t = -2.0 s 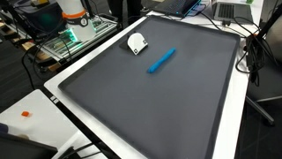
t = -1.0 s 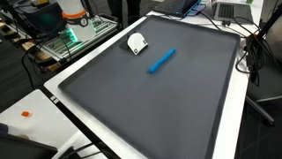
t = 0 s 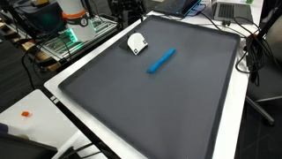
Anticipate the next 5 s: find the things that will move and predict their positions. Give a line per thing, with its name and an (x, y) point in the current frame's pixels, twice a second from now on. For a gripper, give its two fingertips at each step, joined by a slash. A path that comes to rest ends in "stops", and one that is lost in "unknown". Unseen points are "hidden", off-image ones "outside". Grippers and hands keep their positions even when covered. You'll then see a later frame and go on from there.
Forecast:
white dough scraper: (137, 43) (137, 43) (137, 43) (137, 43) (138, 43) (138, 43) (141, 42) (147, 36) (155, 28) (162, 25) (166, 27)
gripper: (125, 22)/(141, 21) (128, 30)/(143, 30) (129, 32)/(143, 34) (131, 36)/(144, 38) (134, 39)/(143, 40) (140, 40)/(141, 41) (142, 40)/(142, 40) (150, 33)/(150, 33) (153, 24)/(154, 24) (162, 21)/(162, 21) (164, 27)/(164, 26)

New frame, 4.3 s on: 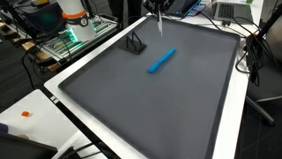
white dough scraper: (160, 24) (164, 26) (168, 28) (169, 29) (171, 31) (173, 36) (176, 41) (177, 44) (177, 45) (176, 46) (175, 46)
gripper: (158, 21)/(159, 21) (163, 24)/(164, 24) (165, 28)/(165, 27) (165, 27)/(166, 27) (167, 31)/(167, 30) (170, 36)/(170, 36) (172, 41)/(173, 41) (173, 44)/(173, 44) (173, 45)/(173, 45) (172, 46)/(173, 46) (171, 46)/(171, 46)

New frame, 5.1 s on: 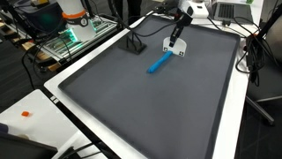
white dough scraper: (175, 46) (172, 46) (169, 45) (170, 42) (171, 42) (171, 43) (172, 44) (172, 46) (171, 48) (171, 50) (170, 51)
gripper: (171, 46)/(171, 46) (168, 46)/(168, 45) (166, 45)/(166, 45) (166, 42)/(166, 42) (168, 39)/(169, 39) (168, 40)/(168, 40) (168, 44)/(168, 44) (168, 47)/(168, 47) (168, 48)/(168, 48) stops

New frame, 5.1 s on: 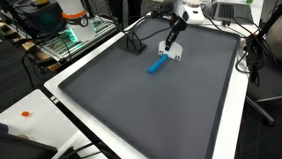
white dough scraper: (170, 51) (168, 50) (165, 49) (163, 47) (165, 43) (166, 43) (167, 47) (167, 51) (167, 54) (166, 55) (165, 56)
gripper: (167, 50)/(167, 50) (164, 49)/(164, 49) (162, 48)/(162, 48) (159, 46)/(159, 46) (162, 42)/(162, 41) (162, 43)/(163, 42) (163, 47)/(163, 47) (163, 51)/(163, 51) (164, 54)/(164, 54) (162, 55)/(162, 55) (161, 56)/(162, 55)

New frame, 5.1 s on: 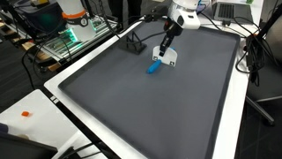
white dough scraper: (165, 56) (162, 56) (160, 55) (160, 54) (160, 55) (159, 55) (158, 56) (157, 59) (157, 61) (155, 61) (154, 62)
gripper: (161, 56)/(161, 55) (158, 55)/(159, 55) (156, 54)/(156, 54) (157, 53)/(157, 53) (159, 50)/(159, 50) (157, 52)/(157, 52) (154, 56)/(154, 55) (153, 59)/(153, 58) (153, 60)/(153, 60) (151, 61)/(152, 60) (151, 61)/(151, 61)

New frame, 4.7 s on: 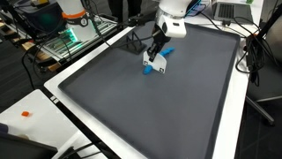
white dough scraper: (155, 62) (153, 61) (150, 59) (146, 56) (142, 53) (143, 45) (143, 38) (142, 37) (140, 38) (139, 39) (138, 42)
gripper: (151, 61)/(151, 61) (150, 60)/(150, 60) (146, 59)/(147, 58) (142, 57)/(143, 56) (139, 53)/(139, 53) (138, 47)/(139, 46) (140, 35)/(141, 35) (139, 27)/(140, 27) (139, 29)/(140, 29) (139, 34)/(140, 34) (139, 38)/(140, 38)

